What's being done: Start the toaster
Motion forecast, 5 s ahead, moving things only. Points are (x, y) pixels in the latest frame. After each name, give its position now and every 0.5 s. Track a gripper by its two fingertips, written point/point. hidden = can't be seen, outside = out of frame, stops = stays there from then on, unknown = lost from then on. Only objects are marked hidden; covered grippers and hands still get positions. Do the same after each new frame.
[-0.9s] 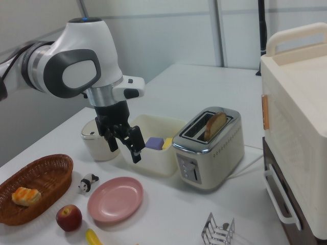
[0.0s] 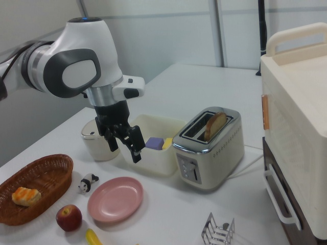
toaster lever: (190, 167) (190, 167) (190, 167) (190, 167) (190, 167) (190, 167) (190, 168) (190, 170) (191, 174) (192, 178) (190, 172)
slice of bread: (216, 130) (216, 130) (216, 130) (216, 130) (216, 130) (216, 130) (216, 130) (216, 132) (216, 135) (216, 138) (216, 133)
gripper: (138, 161)/(117, 151) (138, 161)/(117, 152) (139, 161)/(117, 152) (139, 161)/(117, 152) (134, 162)/(125, 159) (144, 156)/(144, 156) (177, 161)/(177, 161) (190, 169)/(190, 169) (193, 174)/(193, 174) (193, 181)/(193, 180) (183, 171)/(182, 171)

